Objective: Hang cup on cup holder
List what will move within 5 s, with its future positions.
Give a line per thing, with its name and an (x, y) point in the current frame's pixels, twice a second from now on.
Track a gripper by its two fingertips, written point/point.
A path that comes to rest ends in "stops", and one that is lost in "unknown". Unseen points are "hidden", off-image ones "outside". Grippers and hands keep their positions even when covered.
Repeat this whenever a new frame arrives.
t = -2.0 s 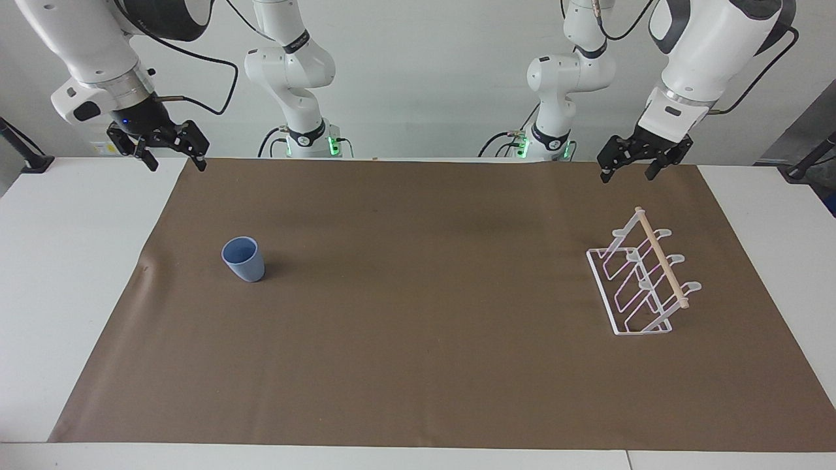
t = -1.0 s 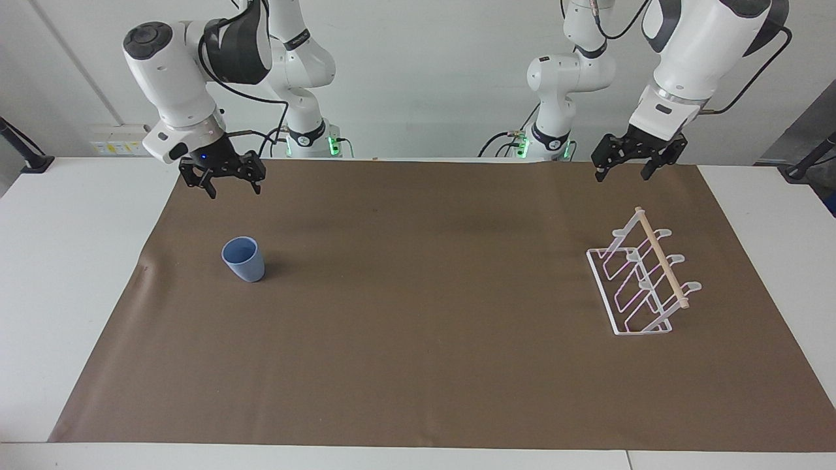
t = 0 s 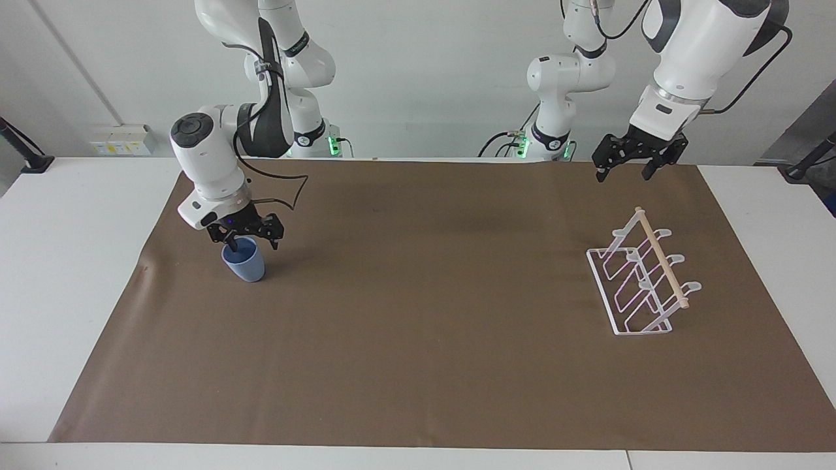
blue plastic cup: (243, 259) (243, 258) (245, 257) (248, 255) (252, 259) (282, 267) (353, 255) (408, 237) (459, 208) (499, 177) (529, 153)
robot's left gripper: (603, 179)/(645, 176) (603, 180)/(646, 177) (604, 181)/(647, 179) (598, 182)/(642, 180) (596, 180)/(640, 180) (598, 178)/(642, 179) (618, 166)/(664, 169) (603, 163)/(644, 168) (586, 156)/(613, 160) (587, 172)/(585, 155) (574, 175)/(562, 151)
robot's right gripper: (237, 249)/(274, 247) (247, 250)/(283, 248) (257, 252)/(277, 251) (264, 252)/(266, 252) (264, 255)/(267, 254) (294, 259)/(296, 258) (364, 245)/(366, 244) (416, 226)/(417, 224) (463, 194)/(464, 192) (498, 161)/(499, 159) (531, 135)/(532, 132)

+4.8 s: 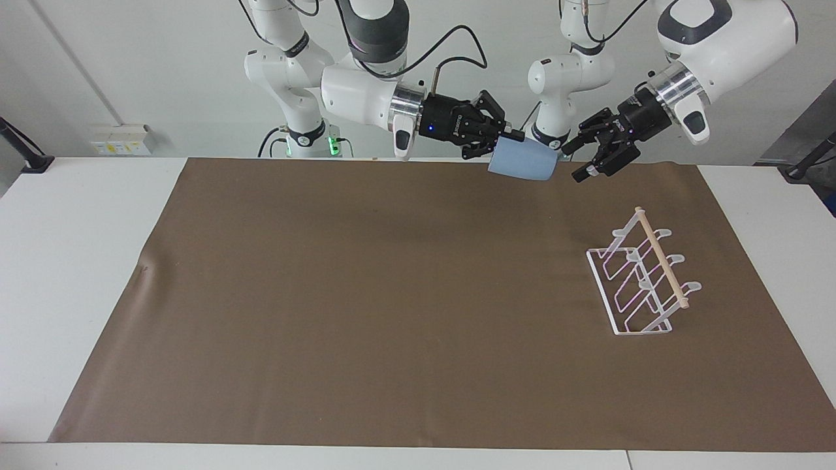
blue plastic cup: (524, 158) (537, 145) (539, 140) (539, 140) (538, 141) (538, 141) (538, 141) (536, 140) (548, 153) (579, 169) (589, 172)
robot's left gripper: (577, 177)/(566, 153) (576, 171)/(562, 147) (566, 160)/(555, 138) (560, 152)/(550, 133) (554, 150)/(548, 138) (554, 151)/(549, 138) (554, 150)/(549, 139) (552, 151)/(547, 139) (566, 163)/(564, 151) (594, 175)/(598, 162) (597, 175)/(609, 162)
robot's right gripper: (524, 141)/(525, 138) (538, 127)/(539, 124) (541, 120)/(542, 117) (541, 121)/(542, 118) (540, 123)/(541, 120) (540, 123)/(541, 120) (539, 124)/(541, 119) (525, 141)/(542, 102) (519, 145)/(540, 99) (496, 167)/(525, 123) (455, 199)/(482, 168)

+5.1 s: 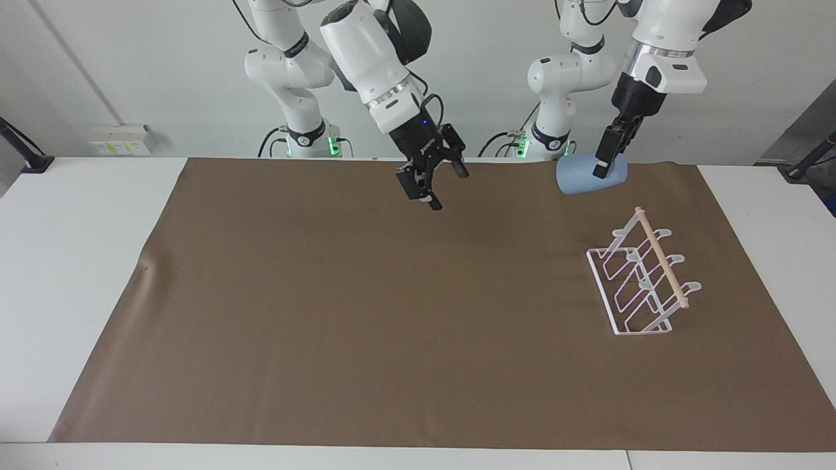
blue plastic cup: (590, 172) (635, 192) (668, 225) (675, 254) (672, 271) (663, 278) (656, 279) (639, 292) (631, 297) stops
robot's left gripper: (601, 175)/(613, 162) (647, 194)/(658, 181) (678, 225)/(691, 210) (683, 258)/(699, 241) (681, 278)/(698, 260) (670, 283)/(687, 265) (660, 284)/(678, 267) (654, 283)/(679, 260) (642, 280)/(673, 260) (638, 236)/(680, 226) (647, 185)/(693, 179)
robot's right gripper: (441, 208)/(465, 178) (371, 219)/(390, 191) (267, 223)/(302, 198) (247, 189)/(292, 184) (224, 174)/(269, 176) (194, 184)/(238, 189) stops

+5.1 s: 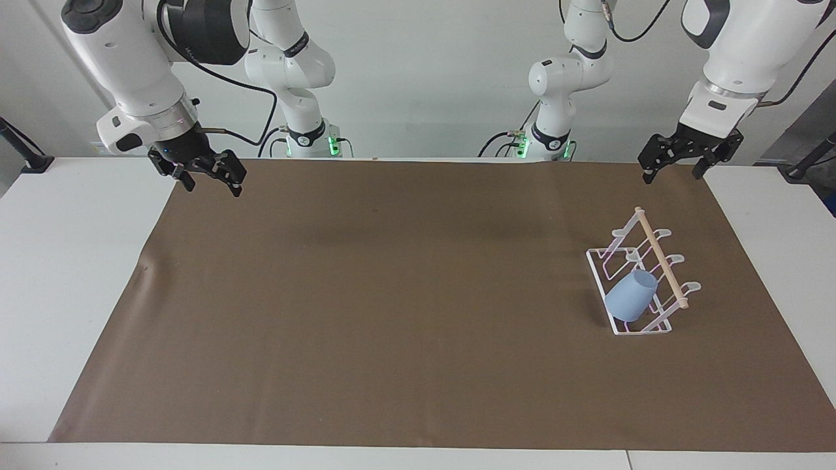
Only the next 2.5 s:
robot's left gripper: (650, 180)/(697, 175) (648, 167)/(695, 163) (649, 163)/(696, 160) (638, 159)/(683, 158) (631, 156)/(677, 157) (631, 155)/(677, 157)

